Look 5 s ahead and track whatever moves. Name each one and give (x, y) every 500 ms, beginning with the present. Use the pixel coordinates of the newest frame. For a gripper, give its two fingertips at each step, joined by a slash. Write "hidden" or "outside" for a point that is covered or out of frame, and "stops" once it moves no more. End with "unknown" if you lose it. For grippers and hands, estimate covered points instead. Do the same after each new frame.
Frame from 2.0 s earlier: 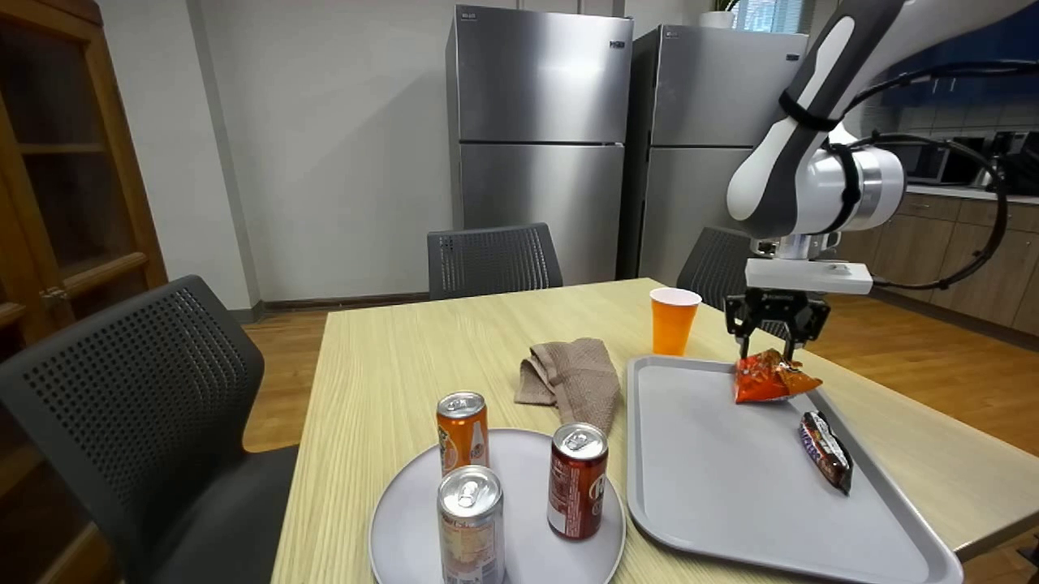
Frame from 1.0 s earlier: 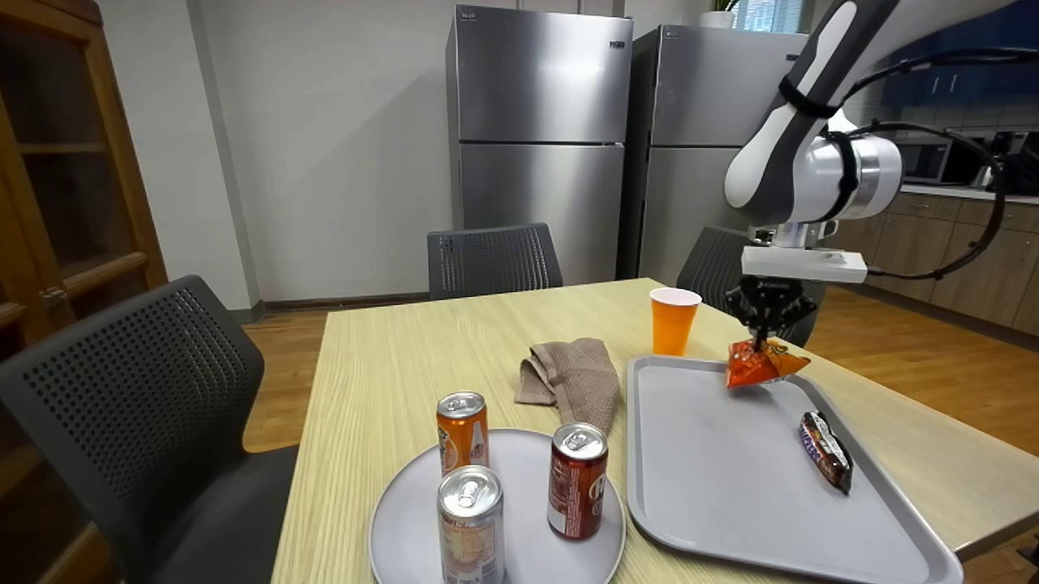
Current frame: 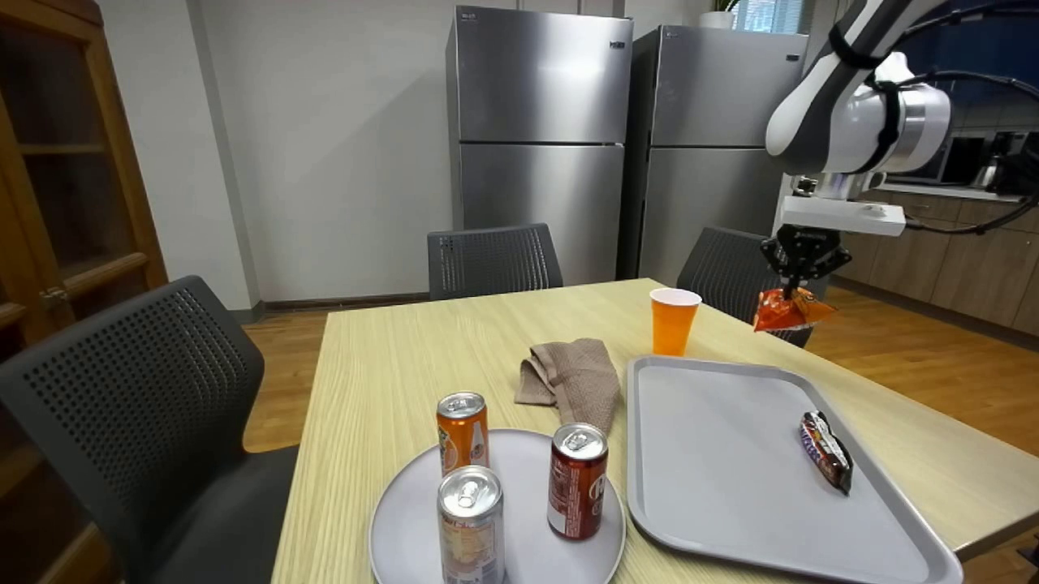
orange chip bag: (791, 310) (811, 332) (826, 354) stops
gripper: (790, 297)/(789, 297) (809, 319)/(809, 319) (828, 340)/(822, 340) (844, 336)/(804, 333) (847, 315)/(790, 311) (838, 305)/(778, 300) (832, 325)/(768, 319) (843, 365)/(772, 359) (873, 409)/(791, 398) (896, 441)/(807, 421) (899, 444)/(811, 424)

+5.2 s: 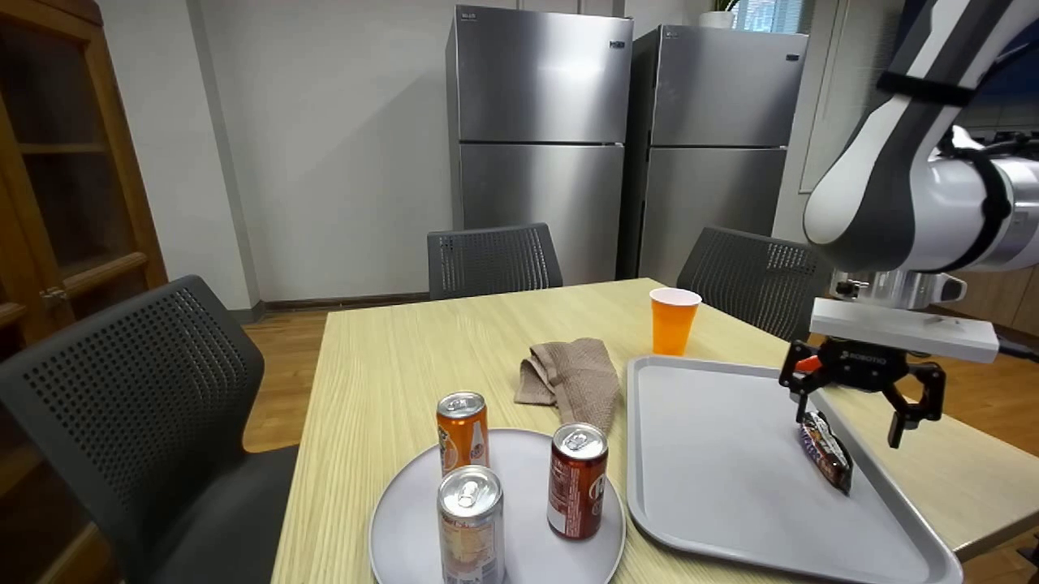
brown candy bar: (826, 451) (826, 451) (825, 451) (817, 448) (809, 445) (795, 413) (815, 383) (855, 381) (898, 400) (912, 425) (914, 433)
gripper: (891, 442)/(805, 423) (865, 435)/(786, 419) (857, 440)/(780, 425) (836, 450)/(785, 440) (814, 453)/(794, 448) (795, 417)/(779, 414) (804, 377)/(790, 374) (863, 378)/(847, 374) (904, 404)/(887, 401) (920, 429)/(902, 426) (933, 422)/(879, 414)

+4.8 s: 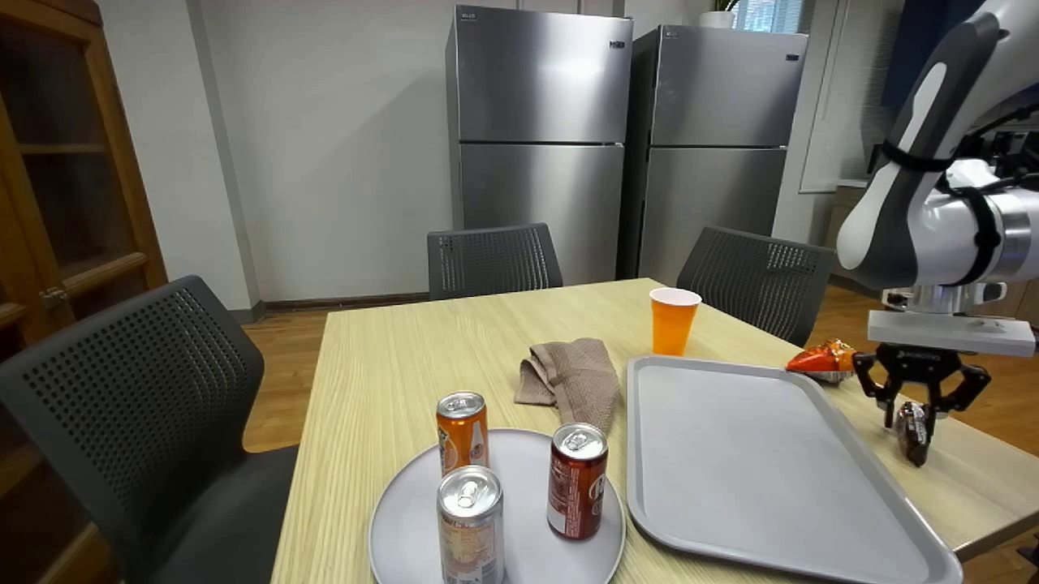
gripper: (929, 432)/(894, 426) (926, 394)/(852, 384) (885, 350)/(814, 341) (838, 331)/(770, 326) (778, 320)/(713, 318) (705, 320)/(639, 323) (646, 337)/(574, 345) (630, 375)/(552, 391) (620, 403)/(544, 425) (611, 415)/(537, 437) (607, 433)/(533, 453)

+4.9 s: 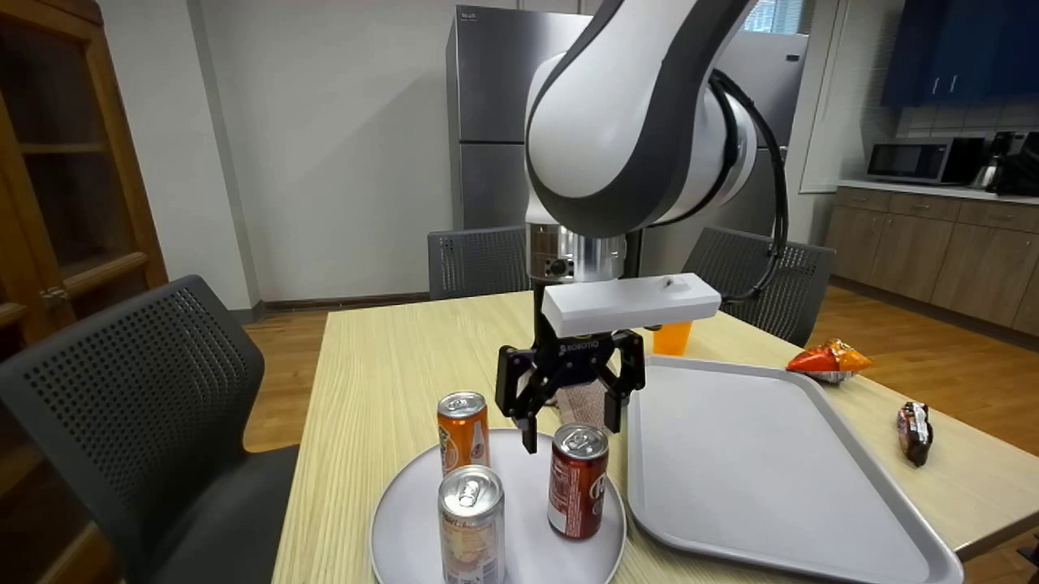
dark red soda can: (576, 482) (576, 482) (576, 482) (587, 470) (618, 435) (650, 399) (694, 374) (755, 365) (789, 364) (799, 372) (804, 378)
gripper: (607, 427)/(534, 448) (613, 447)/(536, 467) (615, 451)/(544, 469) (603, 457)/(552, 470) (594, 416)/(543, 426) (649, 376)/(601, 382) (721, 358)/(675, 361) (782, 350)/(737, 350) (837, 352)/(790, 350) (843, 364)/(797, 362) (832, 367)/(787, 365)

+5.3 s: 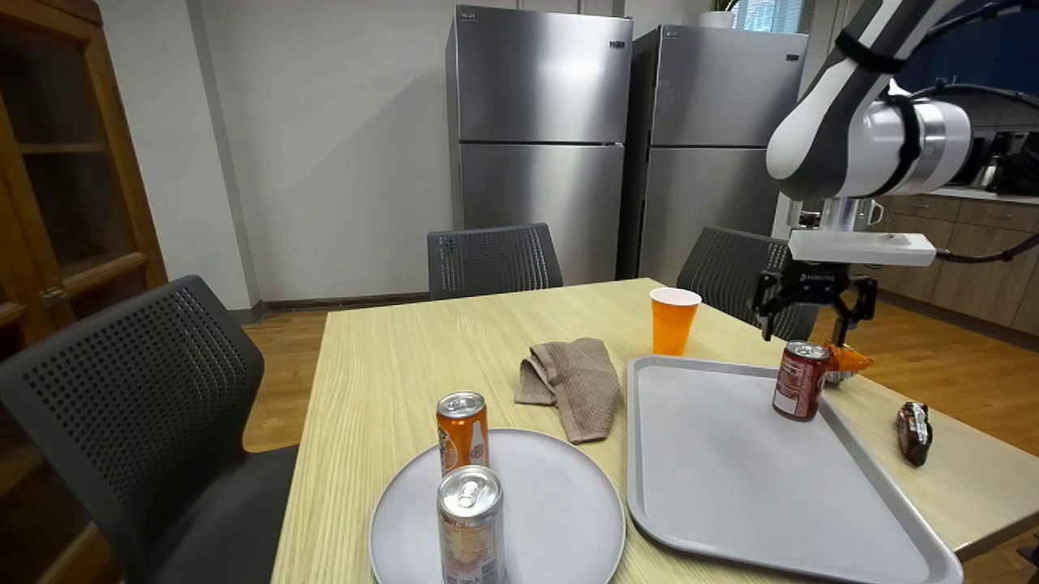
gripper: (835, 344)/(771, 341) (804, 300)/(743, 296) (751, 293)/(691, 292) (679, 295)/(619, 299) (612, 312)/(548, 324) (569, 337)/(499, 357) (541, 359)/(472, 386) (505, 381)/(438, 410) (484, 392)/(419, 419) (480, 396)/(416, 423) (487, 399)/(424, 427)

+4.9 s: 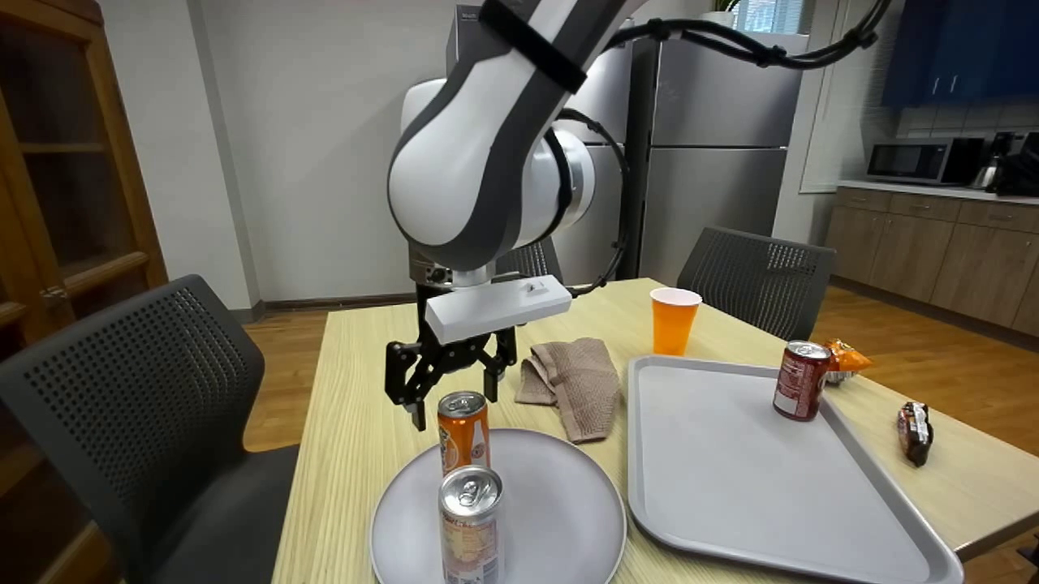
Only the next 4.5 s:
orange soda can: (464, 440) (464, 440) (465, 430) (466, 407) (479, 381) (532, 358) (603, 356) (674, 369) (716, 380) (731, 386)
gripper: (486, 399)/(423, 426) (491, 402)/(428, 431) (491, 410)/(437, 435) (483, 406)/(441, 426) (496, 355)/(455, 369) (548, 335)/(508, 348) (621, 332)/(582, 344) (693, 348)/(652, 358) (743, 359)/(700, 366) (755, 369)/(712, 374)

